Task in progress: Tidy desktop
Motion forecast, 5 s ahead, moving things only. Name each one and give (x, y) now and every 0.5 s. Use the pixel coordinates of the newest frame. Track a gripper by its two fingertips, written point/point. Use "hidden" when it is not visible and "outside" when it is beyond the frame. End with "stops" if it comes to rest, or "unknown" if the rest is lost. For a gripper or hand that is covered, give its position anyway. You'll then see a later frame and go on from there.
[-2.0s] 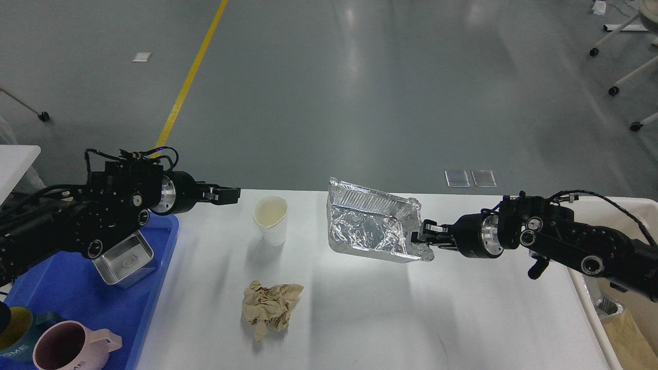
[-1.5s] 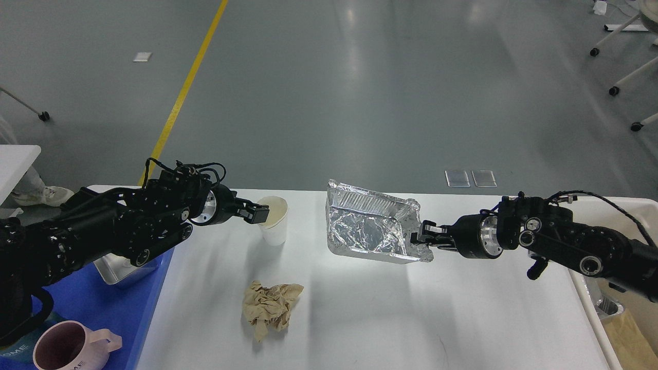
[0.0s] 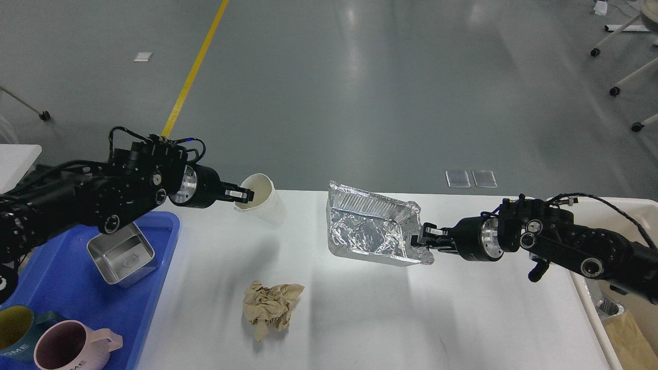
white paper cup: (261, 198) (302, 115) (341, 67) (392, 179) (385, 210) (394, 216) (403, 222) stops
robot's left gripper: (252, 191)/(252, 191) (258, 83)/(257, 83) (345, 68)/(343, 68) (396, 169)/(394, 168) (378, 191)/(376, 190) (391, 194)/(386, 191) (405, 196)/(382, 180) (394, 157)/(365, 139) (268, 46)/(234, 37) (140, 6)/(103, 5) (167, 140)/(137, 131)

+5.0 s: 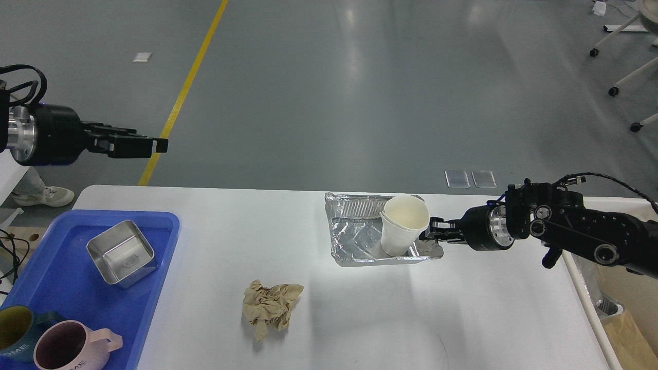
crumpled brown paper: (271, 307) (271, 307) (271, 307) (271, 307) (271, 307) (271, 307) (272, 307) (278, 312) (281, 320) (282, 294) (283, 219)
robot's left gripper: (168, 138)/(138, 129) (86, 180)/(51, 171) (40, 204)/outside (81, 212)/(45, 201) (207, 267)/(182, 251) (252, 294)/(230, 274) (270, 302)/(245, 281) (287, 316)/(264, 296) (271, 313)/(271, 313) (255, 280)/(255, 280) (188, 120)/(187, 120)

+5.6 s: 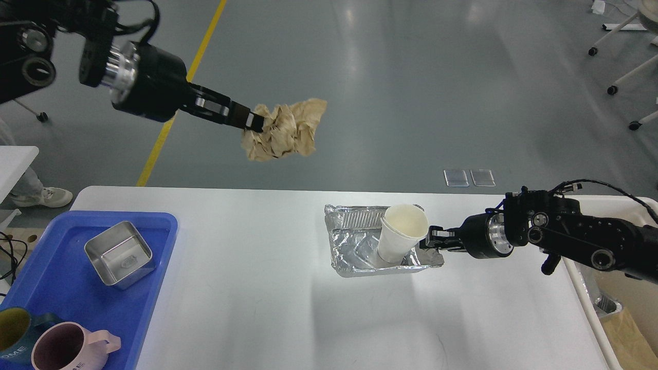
white paper cup: (401, 233) (399, 229) (398, 224) (398, 220) (411, 214) (485, 184) (579, 192) (643, 224) hidden (621, 314) hidden
aluminium foil tray: (379, 240) (379, 237) (376, 233) (375, 231) (387, 224) (459, 190) (553, 191) (626, 235) (640, 292) (626, 329) (620, 325)
crumpled brown paper: (285, 129) (326, 181) (349, 212) (357, 217) (366, 223) (440, 183) (537, 180) (618, 220) (643, 256) hidden hidden
robot's left gripper: (263, 112)/(261, 112) (324, 182)/(322, 181) (338, 206)/(334, 204) (364, 197)/(336, 185) (371, 173)/(341, 163) (342, 88)/(314, 100) (311, 76)/(288, 96) (265, 74)/(251, 101) (236, 71)/(228, 101) (228, 67)/(220, 98) (184, 34)/(186, 74)
robot's right gripper: (418, 243)/(418, 243) (416, 240)/(416, 240) (412, 234)/(412, 234) (412, 233)/(412, 233) (418, 228)/(418, 228) (487, 199)/(487, 199) (604, 217)/(604, 217) outside outside outside (652, 173)/(624, 209)

